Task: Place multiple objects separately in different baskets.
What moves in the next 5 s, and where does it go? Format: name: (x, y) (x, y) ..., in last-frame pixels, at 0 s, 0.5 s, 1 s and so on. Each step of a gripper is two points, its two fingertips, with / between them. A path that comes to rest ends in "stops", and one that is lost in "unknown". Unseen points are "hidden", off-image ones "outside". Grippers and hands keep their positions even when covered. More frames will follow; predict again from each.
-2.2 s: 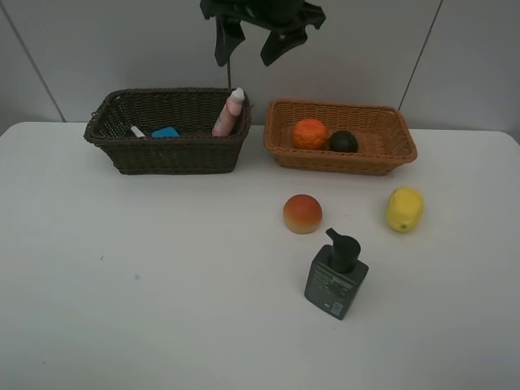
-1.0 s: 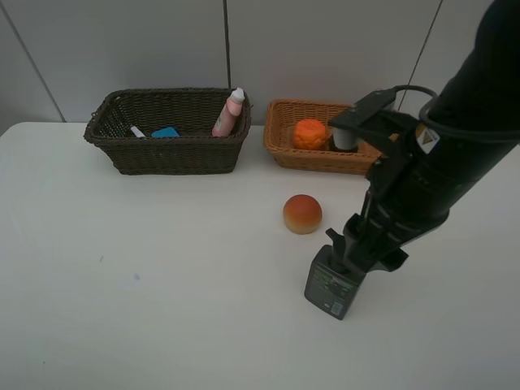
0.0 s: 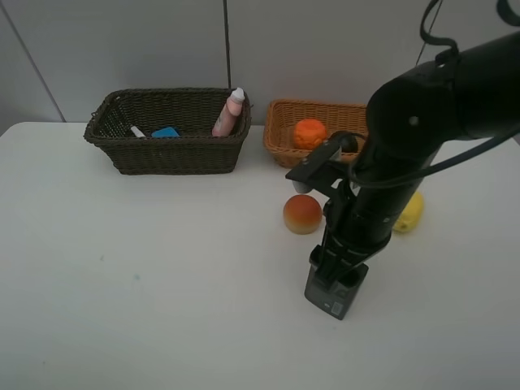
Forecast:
black pump bottle: (336, 276) (336, 276) (344, 279) (261, 138) (197, 39) (197, 74) (197, 108) (197, 128) stops
black robot gripper: (323, 287)/(348, 270) (319, 294)/(351, 274) (320, 293)/(359, 277) (237, 150)/(270, 142) (175, 44)/(206, 42) (176, 59)/(217, 54) (178, 73)/(228, 66) (207, 107)/(262, 96) (273, 167)/(323, 151) (292, 196)/(338, 179) (289, 206)/(333, 192)

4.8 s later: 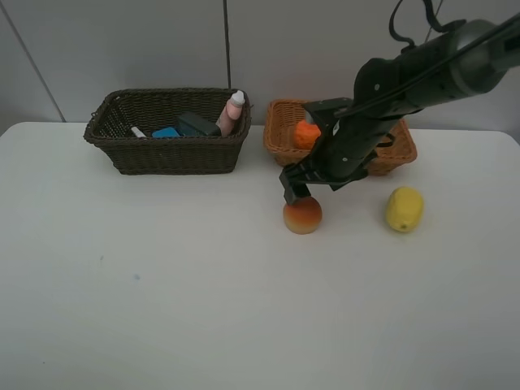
round brown bun: (302, 214) (302, 214) (302, 214) (304, 215) (305, 216) (312, 189) (343, 140) (378, 124) (379, 128) (379, 133) (379, 133)
black robot gripper: (291, 205)/(335, 189) (286, 209)/(329, 196) (280, 213)/(324, 203) (283, 218)/(324, 207) (287, 222)/(324, 211) (294, 197)/(331, 185) (324, 145)/(363, 138) (362, 125)/(403, 127) (370, 138)/(419, 141) (389, 189)/(443, 191) (380, 202)/(433, 204)

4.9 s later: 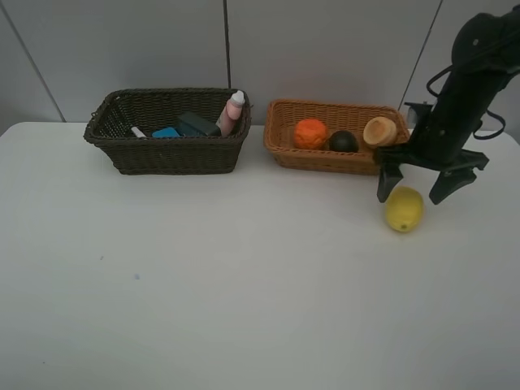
yellow lemon: (405, 209) (403, 210) (403, 210) (406, 206) (412, 170) (394, 99) (372, 110) (350, 122) (346, 124) stops
black robot gripper: (381, 202)/(435, 203) (373, 206)/(425, 210) (371, 223)/(421, 226) (383, 220)/(421, 220) (387, 183)/(427, 183) (378, 103)/(419, 106) (405, 93)/(452, 97) (432, 84)/(485, 88) (478, 116)/(511, 120) outside outside

